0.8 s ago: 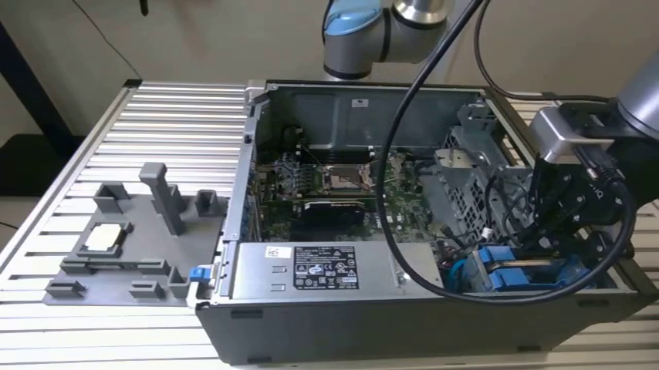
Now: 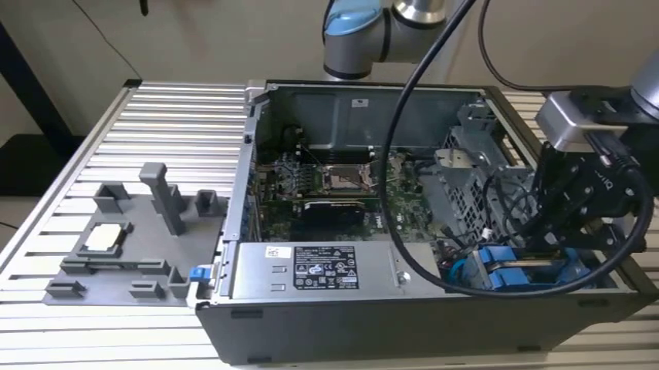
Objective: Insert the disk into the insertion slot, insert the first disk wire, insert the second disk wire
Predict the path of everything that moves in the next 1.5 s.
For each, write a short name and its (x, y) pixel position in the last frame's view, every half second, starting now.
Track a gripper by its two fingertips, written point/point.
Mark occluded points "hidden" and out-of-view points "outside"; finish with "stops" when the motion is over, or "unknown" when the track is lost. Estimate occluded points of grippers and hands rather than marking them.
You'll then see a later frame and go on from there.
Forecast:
gripper: (531, 232)/(537, 243) (538, 222)/(544, 233) (547, 212)/(553, 223) (547, 212)/(553, 223)

